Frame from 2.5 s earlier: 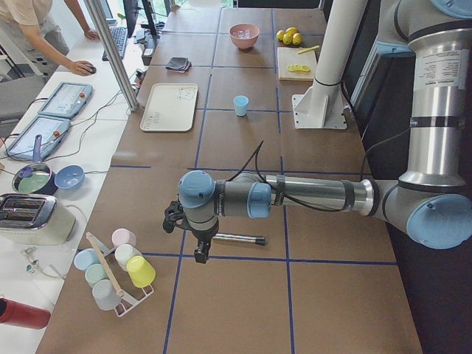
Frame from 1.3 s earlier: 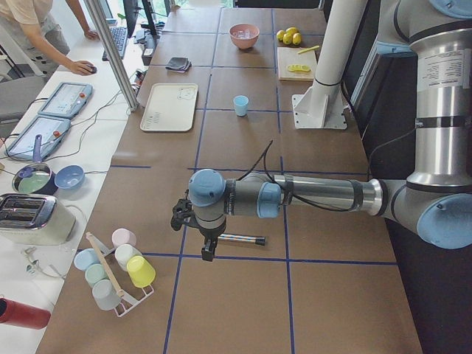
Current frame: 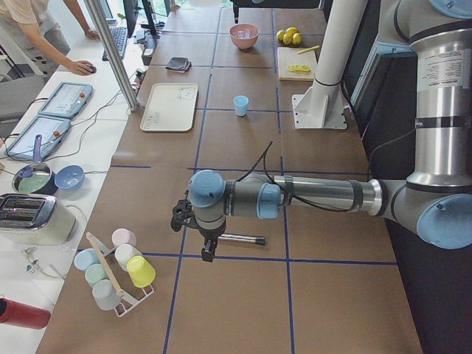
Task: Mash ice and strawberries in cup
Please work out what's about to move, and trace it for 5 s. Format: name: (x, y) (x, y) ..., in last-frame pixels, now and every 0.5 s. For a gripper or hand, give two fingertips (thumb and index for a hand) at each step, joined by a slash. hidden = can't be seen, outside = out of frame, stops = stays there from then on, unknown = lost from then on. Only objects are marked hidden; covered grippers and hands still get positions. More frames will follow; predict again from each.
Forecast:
clear ice cube: (242, 34) (242, 34) (242, 34) (242, 34) (242, 34) (237, 37) (229, 41) (232, 63) (237, 86) hidden hidden
hand on the right: (92, 38)/(99, 38) (102, 36)/(109, 36) (112, 34)/(119, 34) (116, 32)/(124, 33) (116, 32)/(123, 33) (109, 34)/(115, 35) (96, 36)/(101, 39) (96, 39)/(100, 43) (98, 42)/(102, 46) (97, 42)/(101, 46) (93, 42)/(99, 44)
robot's left gripper: (211, 256)/(218, 229) (211, 255)/(218, 229) (211, 255)/(218, 228) (211, 254)/(218, 228) (210, 254)/(218, 228) (210, 254)/(218, 228) (208, 252)/(216, 227) (206, 252)/(215, 227) (206, 249)/(215, 224) (207, 244)/(216, 218) (215, 239)/(224, 214)
robot's right gripper: (237, 25)/(236, 20) (241, 33)/(239, 28) (242, 36)/(241, 31) (243, 37)/(242, 33) (242, 36)/(242, 35) (234, 30)/(234, 28) (229, 49)/(230, 47) (240, 81)/(242, 80) (239, 95)/(240, 94) (238, 96)/(240, 95) (235, 95)/(240, 91)

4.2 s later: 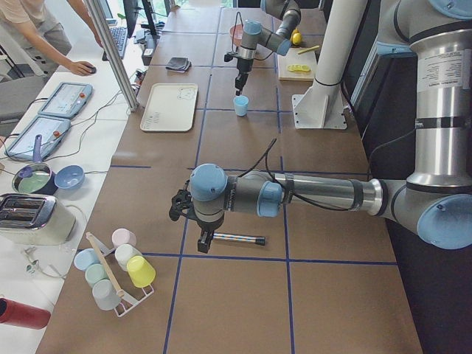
hand on the right: (99, 43)/(103, 47) (95, 42)/(101, 45) (92, 41)/(99, 43) (88, 41)/(97, 41) stops
robot's left gripper: (207, 247)/(215, 222) (209, 241)/(218, 216) (217, 240)/(225, 215) stops
robot's right gripper: (238, 96)/(240, 95) (237, 96)/(239, 94) (232, 89)/(238, 85) (231, 60)/(236, 55) (240, 40)/(244, 34) (249, 33)/(253, 26) (248, 34)/(253, 28) (248, 35)/(253, 28) (249, 36)/(253, 30) (247, 38)/(251, 33) (247, 39)/(251, 34)

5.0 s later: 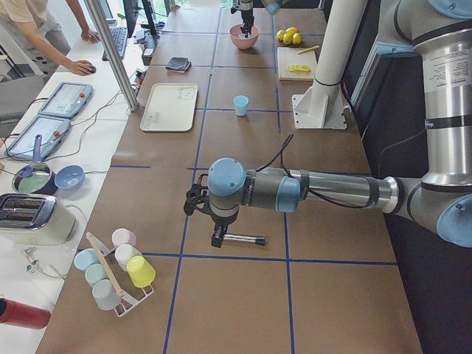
hand on the left: (86, 65)/(93, 69) (79, 60)/(84, 65) (73, 55)/(76, 61) outside outside outside outside outside outside outside outside
robot's right gripper: (247, 39)/(251, 34) (248, 37)/(249, 36) (240, 37)/(241, 36) (247, 61)/(249, 60) (246, 88)/(248, 87) (240, 97)/(242, 96) (241, 100)/(245, 96) (234, 73)/(241, 69) (235, 49)/(239, 44) (235, 35)/(237, 29) (238, 28)/(239, 22)

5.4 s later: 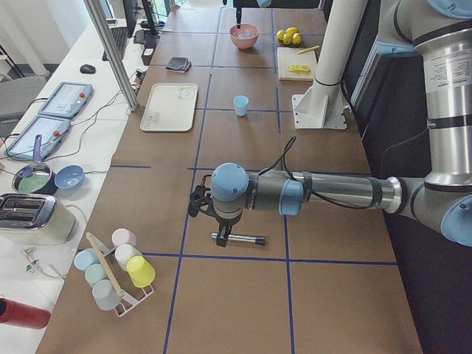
clear ice cube: (246, 32) (246, 32) (246, 32) (246, 32) (246, 32) (245, 30) (241, 26) (239, 33) (239, 59) (239, 75) (240, 92)
robot's right gripper: (240, 30)/(240, 24) (244, 34)/(244, 27) (247, 34)/(247, 28) (247, 35)/(247, 29) (247, 35)/(248, 31) (247, 34)/(248, 32) (243, 27)/(243, 25) (236, 34)/(237, 33) (241, 72)/(243, 71) (240, 92)/(242, 91) (240, 98)/(242, 97)

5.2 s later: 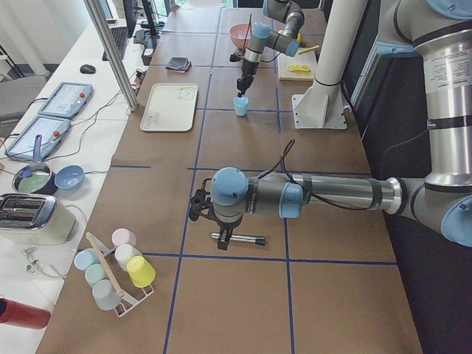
robot's left gripper: (225, 243)/(232, 217) (225, 242)/(232, 216) (224, 228)/(233, 205) (230, 202)/(235, 182) (234, 198)/(237, 181) (239, 196)/(241, 180) (240, 198)/(242, 183) (239, 198)/(241, 184) (236, 199)/(238, 186) (236, 195)/(237, 190) (235, 177)/(236, 171)
robot's right gripper: (240, 98)/(242, 97) (239, 99)/(243, 97) (234, 77)/(243, 73) (228, 52)/(234, 47) (227, 47)/(232, 41) stops

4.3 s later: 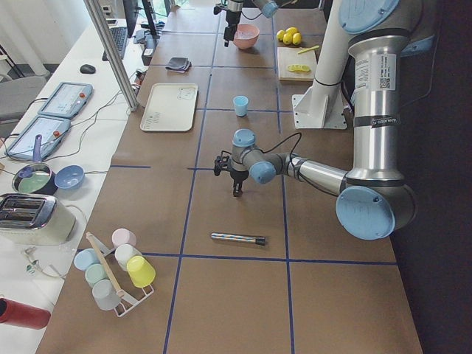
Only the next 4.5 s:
robot's left gripper: (236, 197)/(237, 189) (236, 188)/(237, 183) (231, 147)/(231, 141) (238, 107)/(237, 102) (239, 102)/(238, 97) (237, 102)/(236, 97) (237, 107)/(235, 95) (235, 130)/(236, 117) (220, 170)/(225, 157) (210, 227)/(215, 211)
robot's right gripper: (227, 48)/(232, 42) (227, 48)/(232, 42) (227, 47)/(232, 42) (230, 45)/(235, 40) (232, 45)/(236, 39) (232, 45)/(236, 39) (232, 44)/(236, 38) (230, 37)/(234, 30) (228, 30)/(230, 24) (228, 27)/(231, 20)

